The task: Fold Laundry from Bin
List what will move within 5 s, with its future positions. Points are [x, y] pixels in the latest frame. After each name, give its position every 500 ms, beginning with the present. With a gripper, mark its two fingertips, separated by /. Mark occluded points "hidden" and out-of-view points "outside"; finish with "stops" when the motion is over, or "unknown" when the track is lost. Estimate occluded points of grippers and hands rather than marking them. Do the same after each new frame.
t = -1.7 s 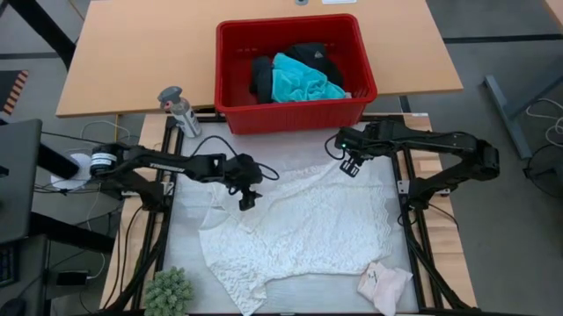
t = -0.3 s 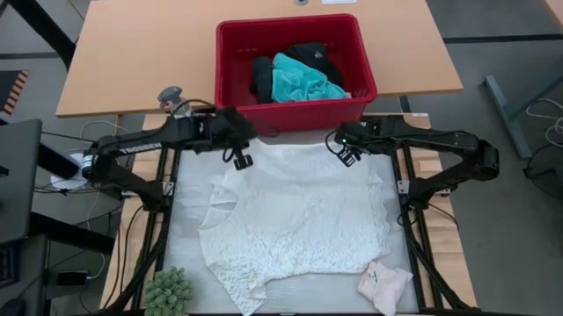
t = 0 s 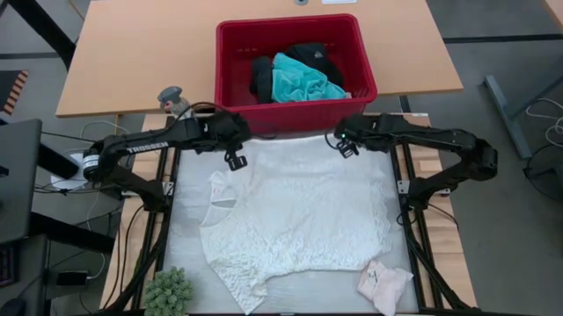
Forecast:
white lace shirt: [293, 212] [290, 187] [282, 156] [276, 157] [278, 197] [278, 248] [277, 281] [278, 286] [279, 290] [276, 292] [271, 291]
robot's left gripper: [241, 140]/[241, 140] [232, 121]/[232, 121] [202, 105]/[202, 105] [185, 107]/[185, 107] [185, 201]/[185, 201] outside [170, 183]/[170, 183] [175, 183]/[175, 183] [169, 286]/[169, 286] outside [131, 279]/[131, 279]
robot's right gripper: [359, 133]/[359, 133] [362, 113]/[362, 113] [375, 94]/[375, 94] [379, 92]/[379, 91] [348, 186]/[348, 186] [366, 277]/[366, 276] [373, 180]/[373, 180] [327, 180]/[328, 180] [354, 270]/[354, 269] [400, 305]/[400, 304] [406, 277]/[406, 277]

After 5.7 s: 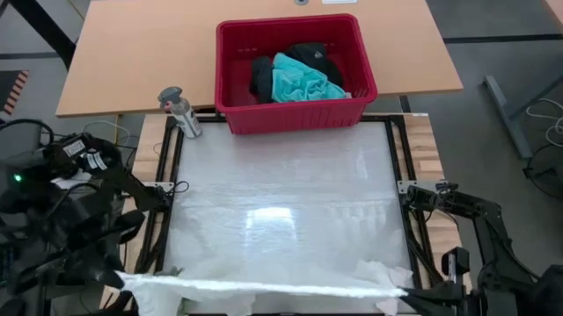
white lace shirt: [263, 290] [266, 267] [268, 244] [258, 257] [262, 264] [265, 250] [273, 236] [286, 222] [274, 208] [274, 205] [274, 202]
robot's left gripper: [116, 290]/[116, 290] [169, 198]/[169, 198] [173, 201]/[173, 201] [155, 256]/[155, 256] [148, 233]/[148, 233] [166, 223]/[166, 223] [164, 228]/[164, 228] [176, 192]/[176, 192] [181, 162]/[181, 162] [198, 162]/[198, 162] [205, 144]/[205, 144]
robot's right gripper: [402, 289]/[403, 288] [372, 203]/[372, 203] [349, 187]/[349, 187] [377, 244]/[377, 243] [380, 214]/[380, 214] [330, 197]/[330, 197] [376, 228]/[376, 228] [373, 150]/[373, 150] [369, 166]/[369, 166] [367, 150]/[367, 150] [353, 133]/[353, 133]

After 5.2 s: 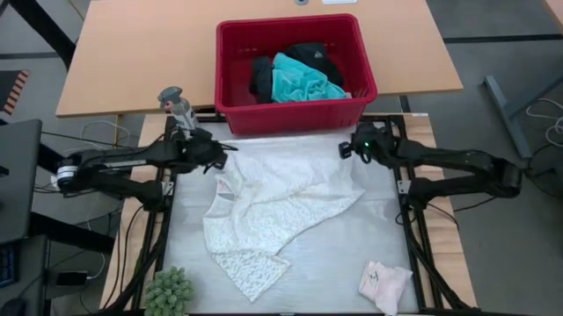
white lace shirt: [274, 201] [270, 203] [269, 204] [269, 204] [274, 216] [276, 218] [276, 218] [278, 218] [284, 219] stops
robot's left gripper: [204, 144]/[204, 144] [204, 143]/[205, 144] [207, 145]/[207, 145] [211, 147]/[212, 147] [226, 164]/[227, 164] [231, 171]/[232, 171] [234, 172]/[235, 172] [236, 172]/[236, 173] [254, 164]/[255, 165] [244, 147]/[249, 153] [228, 143]/[233, 149]
robot's right gripper: [354, 133]/[355, 132] [341, 144]/[342, 143] [347, 185]/[347, 185] [341, 205]/[341, 205] [345, 251]/[345, 251] [329, 205]/[329, 205] [296, 145]/[296, 145] [305, 152]/[305, 152] [346, 159]/[346, 159] [342, 151]/[342, 151] [333, 175]/[334, 174]

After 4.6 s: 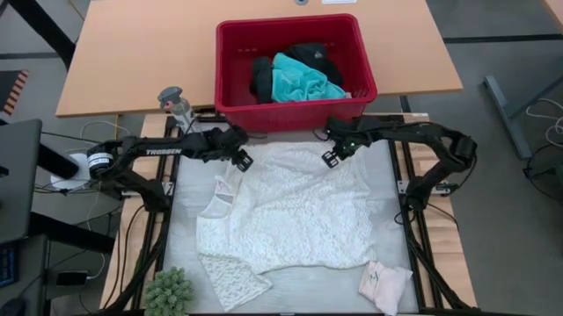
robot's left gripper: [237, 146]/[244, 153] [223, 142]/[228, 148] [231, 187]/[232, 187] [217, 204]/[217, 204] [200, 208]/[200, 208] [204, 198]/[204, 198] [228, 187]/[228, 187] [238, 230]/[238, 230] [235, 267]/[235, 267] [219, 286]/[219, 286] [230, 260]/[230, 260]
robot's right gripper: [338, 156]/[339, 155] [333, 179]/[333, 178] [334, 193]/[334, 192] [335, 196]/[335, 195] [337, 197]/[338, 197] [338, 198]/[338, 197] [329, 198]/[330, 198] [329, 251]/[329, 251] [342, 258]/[342, 258] [354, 278]/[354, 278] [343, 249]/[345, 246]

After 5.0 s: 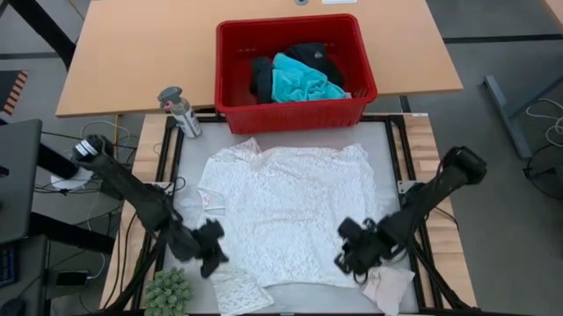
robot's left gripper: [230, 260]/[230, 260] [230, 155]/[233, 159] [241, 141]/[246, 144] [234, 139]/[240, 143] [229, 143]/[235, 148] [231, 152]/[236, 156] [230, 159]/[231, 159] [229, 152]/[229, 152] [230, 153]/[232, 155] [227, 159]/[227, 159] [231, 151]/[231, 151]
robot's right gripper: [343, 249]/[345, 246] [345, 171]/[351, 161] [343, 148]/[346, 136] [342, 154]/[344, 142] [342, 151]/[344, 140] [343, 152]/[344, 141] [344, 156]/[345, 147] [340, 147]/[342, 138] [341, 148]/[343, 139] [346, 147]/[346, 146] [343, 138]/[343, 138]

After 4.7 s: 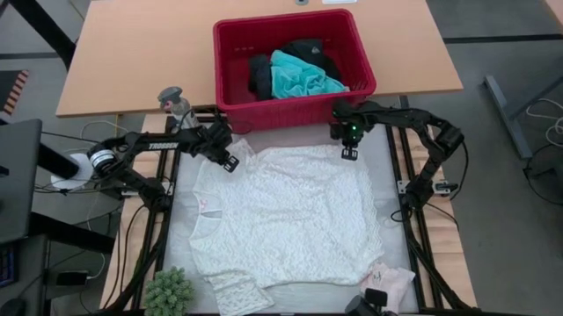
white lace shirt: [282, 222] [282, 222] [282, 221] [282, 226] [282, 233] stops
robot's left gripper: [228, 159]/[228, 159] [230, 148]/[230, 148] [226, 151]/[226, 151] [221, 170]/[221, 170] [222, 181]/[222, 181] [224, 192]/[225, 192] [227, 200]/[229, 205] [216, 185]/[220, 191] [213, 186]/[217, 192] [212, 191]/[216, 197] [210, 183]/[210, 184]
robot's right gripper: [346, 146]/[346, 146] [348, 141]/[348, 140] [350, 147]/[350, 147] [357, 169]/[357, 169] [365, 184]/[365, 184] [359, 195]/[360, 189] [325, 203]/[327, 191] [312, 190]/[315, 178] [303, 190]/[306, 178] stops

